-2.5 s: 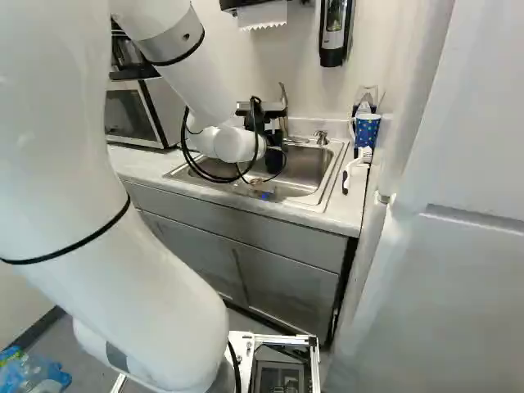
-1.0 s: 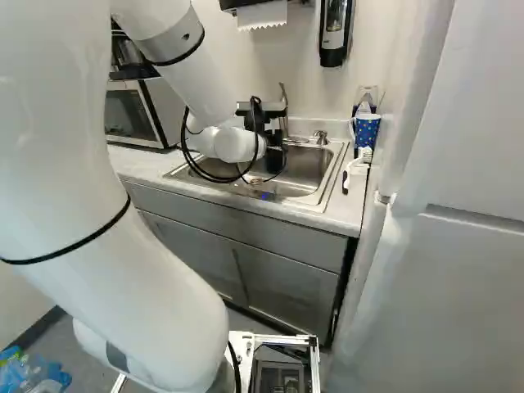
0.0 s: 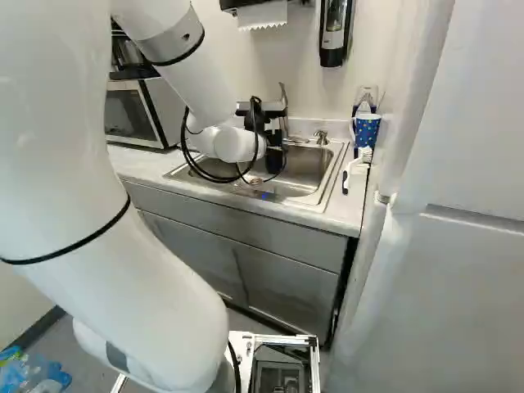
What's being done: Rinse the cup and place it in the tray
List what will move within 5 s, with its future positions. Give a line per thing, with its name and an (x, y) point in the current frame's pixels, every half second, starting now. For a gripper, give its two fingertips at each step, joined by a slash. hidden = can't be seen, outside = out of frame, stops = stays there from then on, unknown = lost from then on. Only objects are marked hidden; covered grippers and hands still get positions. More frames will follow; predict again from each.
dark blue cup: (273, 151) (273, 151) (273, 151) (273, 151) (273, 151) (273, 151) (272, 151) (265, 151) (253, 151) (240, 147) (230, 142)
black robot gripper: (264, 146)/(284, 148) (264, 146)/(284, 148) (264, 146)/(284, 148) (264, 146)/(284, 148) (264, 146)/(284, 148) (264, 146)/(284, 148) (263, 146)/(282, 148) (256, 146)/(275, 148) (244, 145)/(263, 148) (232, 139)/(251, 141) (222, 133)/(242, 136)

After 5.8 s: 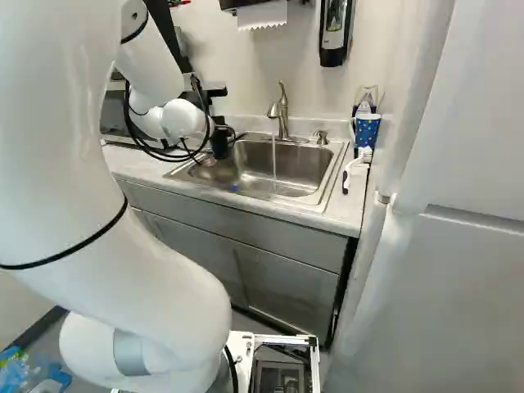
black robot gripper: (209, 129)/(228, 131) (209, 129)/(228, 132) (210, 129)/(228, 136) (210, 128)/(227, 139) (212, 127)/(224, 142) (214, 126)/(222, 143) (217, 125)/(219, 143) (219, 124)/(217, 143) (222, 125)/(215, 142) stops

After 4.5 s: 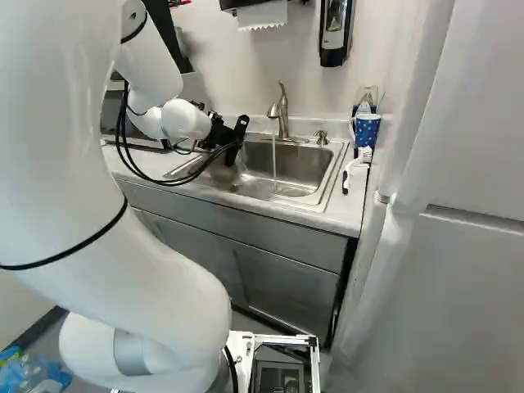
black robot gripper: (223, 126)/(214, 142) (223, 126)/(214, 142) (223, 126)/(214, 142) (223, 126)/(214, 142) (221, 125)/(215, 143) (218, 125)/(218, 143) (215, 125)/(220, 143) (214, 126)/(223, 142) (211, 127)/(226, 140) (210, 128)/(228, 137) (209, 129)/(228, 134)

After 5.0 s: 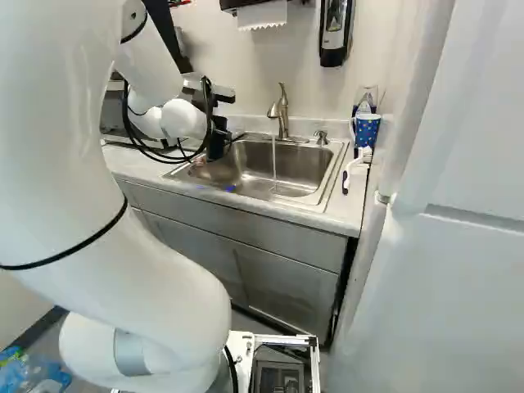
dark blue cup: (216, 138) (217, 138) (216, 136) (217, 124) (213, 117) (211, 115) (212, 120) (213, 125) stops
black robot gripper: (209, 129)/(228, 134) (209, 129)/(228, 130) (208, 126)/(228, 128) (209, 115)/(228, 117) (205, 109)/(224, 111) (203, 108)/(222, 109) (204, 113)/(223, 114) (205, 118)/(224, 120) (205, 120)/(224, 121) (201, 120)/(227, 122) (199, 115)/(230, 117)

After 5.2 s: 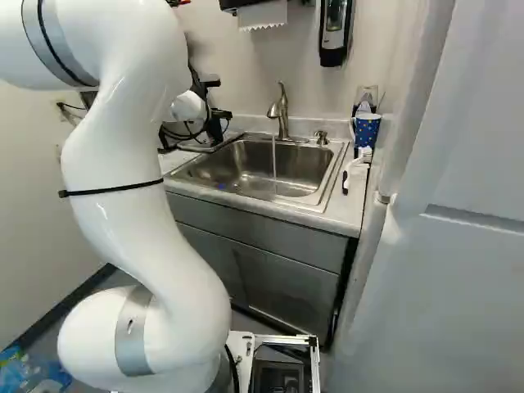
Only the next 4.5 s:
black robot gripper: (197, 113)/(231, 115) (196, 105)/(229, 107) (195, 97)/(228, 99) (196, 88)/(230, 90) (201, 79)/(235, 81) (207, 71)/(241, 73) (215, 63)/(249, 65) (225, 55)/(260, 56) (237, 54)/(273, 56) (244, 58)/(279, 60)

